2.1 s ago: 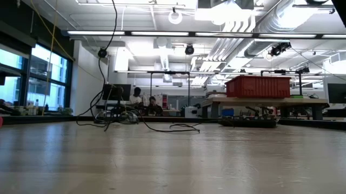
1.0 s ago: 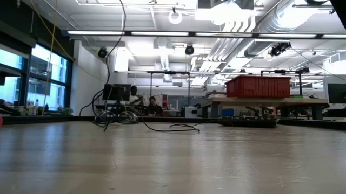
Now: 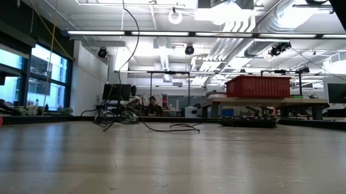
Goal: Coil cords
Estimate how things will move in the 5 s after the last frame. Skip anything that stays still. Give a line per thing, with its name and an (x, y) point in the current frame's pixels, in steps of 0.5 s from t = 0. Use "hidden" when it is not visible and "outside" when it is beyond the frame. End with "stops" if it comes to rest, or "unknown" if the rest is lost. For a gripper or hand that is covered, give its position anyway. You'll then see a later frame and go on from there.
black cord: (123, 99) (125, 99) (128, 98) (131, 97) (131, 98) (131, 98) (129, 99) (128, 99) (130, 98) stops

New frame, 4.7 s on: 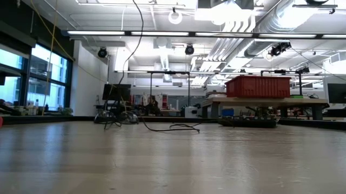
black cord: (130, 98) (130, 98) (131, 97) (133, 97) (133, 96) (131, 93) (145, 98) stops

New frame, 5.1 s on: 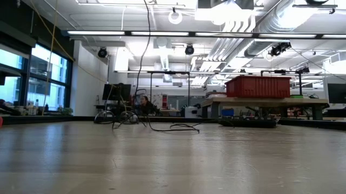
black cord: (143, 98) (128, 89) (129, 86) (131, 85) (134, 91) (138, 97) (139, 98) (139, 98) (135, 94) stops

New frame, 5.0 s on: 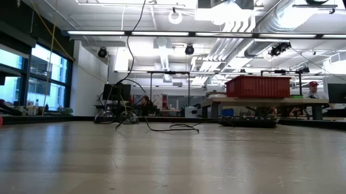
black cord: (134, 93) (133, 93) (125, 86) (118, 81) (118, 80) (122, 77) (125, 74) (123, 71) (124, 71) (132, 76) (149, 82)

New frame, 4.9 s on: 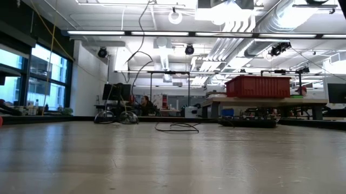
black cord: (148, 81) (152, 83) (151, 74) (151, 74) (151, 74) (146, 72) (137, 64) (136, 60) (134, 58) (134, 59) (136, 61)

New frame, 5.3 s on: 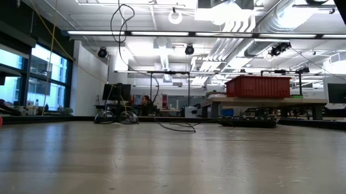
black cord: (139, 61) (149, 67) (149, 66) (152, 63) (163, 56) (158, 59) (160, 57) (159, 58) (156, 55) (152, 52) (150, 47)

